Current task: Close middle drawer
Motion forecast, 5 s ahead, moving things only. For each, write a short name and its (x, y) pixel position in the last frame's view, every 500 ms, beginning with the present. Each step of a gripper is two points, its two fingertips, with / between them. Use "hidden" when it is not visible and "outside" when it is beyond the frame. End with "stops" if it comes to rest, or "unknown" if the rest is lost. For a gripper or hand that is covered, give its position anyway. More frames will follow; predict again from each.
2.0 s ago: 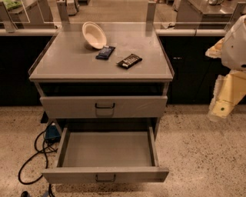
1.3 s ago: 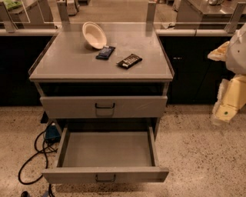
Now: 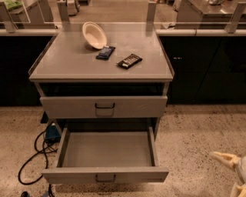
robot gripper: (210, 154)/(227, 195) (198, 166)/(213, 195) (185, 177)/(199, 195) (170, 187)/(183, 195) (150, 191)/(162, 195) (139, 195)/(148, 195) (146, 194)/(146, 195) (150, 195)/(144, 195) (151, 194)/(140, 195) (149, 193)/(134, 195) (147, 190)/(131, 195)

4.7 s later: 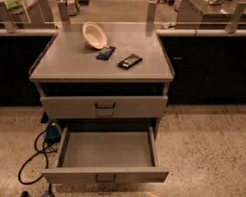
gray drawer with black handle: (106, 154) (106, 154) (106, 154) (107, 153) (107, 150) (107, 146) (107, 142) (108, 139) stops
robot gripper: (148, 192)/(133, 195) (146, 188)/(130, 195) (145, 184)/(127, 195) (142, 180)/(124, 195) (139, 175)/(120, 195) (140, 166)/(120, 195) (139, 157)/(118, 187) (131, 154)/(111, 184) (126, 154)/(105, 184) (122, 154)/(101, 184) (123, 155)/(102, 185)

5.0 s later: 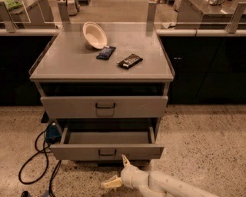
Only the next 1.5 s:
gray drawer with black handle: (108, 137) (108, 133) (108, 124) (108, 124)
robot gripper: (123, 155)/(102, 185) (123, 153)/(102, 182) (125, 143)/(103, 169) (126, 140)/(104, 165)

